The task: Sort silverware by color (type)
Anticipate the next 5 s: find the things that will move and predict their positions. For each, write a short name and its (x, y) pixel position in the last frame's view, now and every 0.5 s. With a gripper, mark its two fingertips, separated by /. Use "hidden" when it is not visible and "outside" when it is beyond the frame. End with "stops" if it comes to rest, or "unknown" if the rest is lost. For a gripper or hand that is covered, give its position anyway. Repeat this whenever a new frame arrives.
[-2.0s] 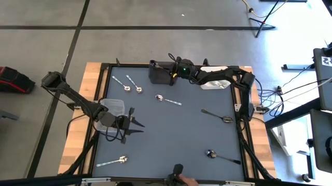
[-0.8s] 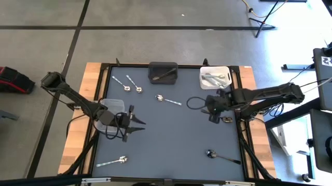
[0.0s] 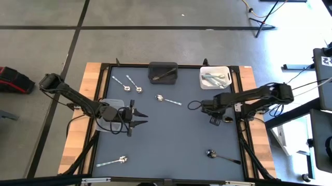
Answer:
dark metal spoon: (218, 116) (218, 116) (214, 114) (197, 102) (178, 82) (172, 79) (166, 77) stops
robot's right gripper: (216, 116)/(218, 113) (216, 117)/(216, 117) (215, 118)/(215, 117) (193, 103)/(193, 103) (171, 75)/(171, 75) (168, 65)/(168, 65) (169, 67)/(171, 64) (188, 102)/(189, 97) (209, 140)/(209, 135) (220, 162)/(221, 156) (219, 158)/(219, 155)

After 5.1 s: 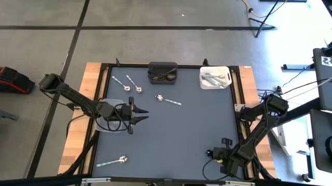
dark round-bowled spoon: (223, 157) (207, 139) (186, 100) (176, 88) (165, 76) stops
robot's left gripper: (148, 113)/(148, 117) (150, 120)/(150, 124) (152, 116)/(152, 119) (153, 106)/(153, 110) (153, 101)/(154, 105) stops
robot's right gripper: (219, 158)/(219, 156) (203, 139)/(203, 139) (180, 101)/(180, 101) (169, 70)/(169, 70) (165, 66)/(165, 66) (170, 72)/(171, 68) (173, 95)/(173, 89) (174, 100)/(175, 95) (172, 102)/(173, 97) (172, 104)/(173, 101) (172, 102)/(172, 102)

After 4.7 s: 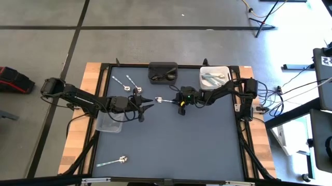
silver spoon: (168, 101) (168, 94) (169, 87) (168, 92) (168, 103) (168, 105) (166, 106) (162, 107) (147, 107) (119, 110) (112, 114)
robot's left gripper: (153, 101)/(154, 105) (153, 101)/(154, 105) (155, 102)/(156, 106) (162, 103)/(162, 107) (164, 105)/(165, 109) (164, 103)/(165, 110) (165, 106)/(166, 113) (164, 107)/(165, 108) (151, 100)/(151, 101) (133, 100)/(133, 101) (112, 108)/(113, 109)
robot's right gripper: (173, 102)/(173, 102) (173, 100)/(173, 100) (174, 89)/(174, 89) (172, 94)/(172, 94) (172, 102)/(172, 102) (172, 106)/(172, 105) (167, 106)/(167, 106) (167, 107)/(167, 106) (176, 110)/(176, 105) (181, 112)/(180, 107) (181, 112)/(181, 107)

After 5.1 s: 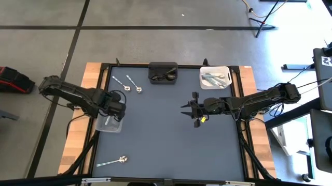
robot's left gripper: (113, 111)/(113, 111) (110, 116)/(111, 117) (123, 99)/(126, 102) (136, 85)/(138, 88) (140, 91)/(141, 94) (140, 90)/(142, 93) (139, 90)/(140, 92) (140, 92)/(140, 92) (140, 107)/(140, 107) (126, 115)/(126, 115) (115, 113)/(115, 113)

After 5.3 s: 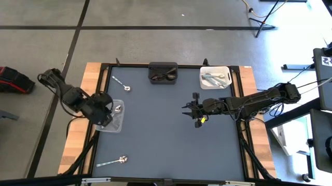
robot's left gripper: (111, 112)/(111, 113) (108, 114)/(110, 117) (122, 95)/(124, 97) (130, 88)/(133, 92) (129, 90)/(132, 94) (127, 87)/(129, 90) (128, 88)/(128, 88) (135, 93)/(135, 93) (138, 108)/(138, 108) (122, 121)/(122, 121) (111, 119)/(111, 119)

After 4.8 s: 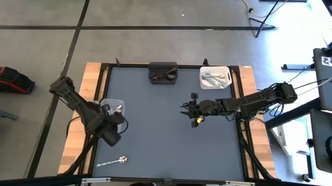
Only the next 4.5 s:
long silver spoon: (113, 162) (113, 162) (113, 162) (113, 162) (113, 162) (113, 162) (117, 154) (122, 145) (119, 128) (113, 113)
robot's left gripper: (114, 122)/(114, 122) (108, 117)/(109, 119) (116, 127)/(118, 130) (119, 158)/(120, 161) (112, 162)/(113, 165) (113, 160)/(114, 163) (114, 161)/(114, 162) (126, 148)/(127, 149) (128, 117)/(128, 118) (113, 108)/(114, 108)
robot's right gripper: (180, 111)/(180, 107) (181, 113)/(181, 109) (179, 113)/(179, 109) (179, 124)/(178, 119) stops

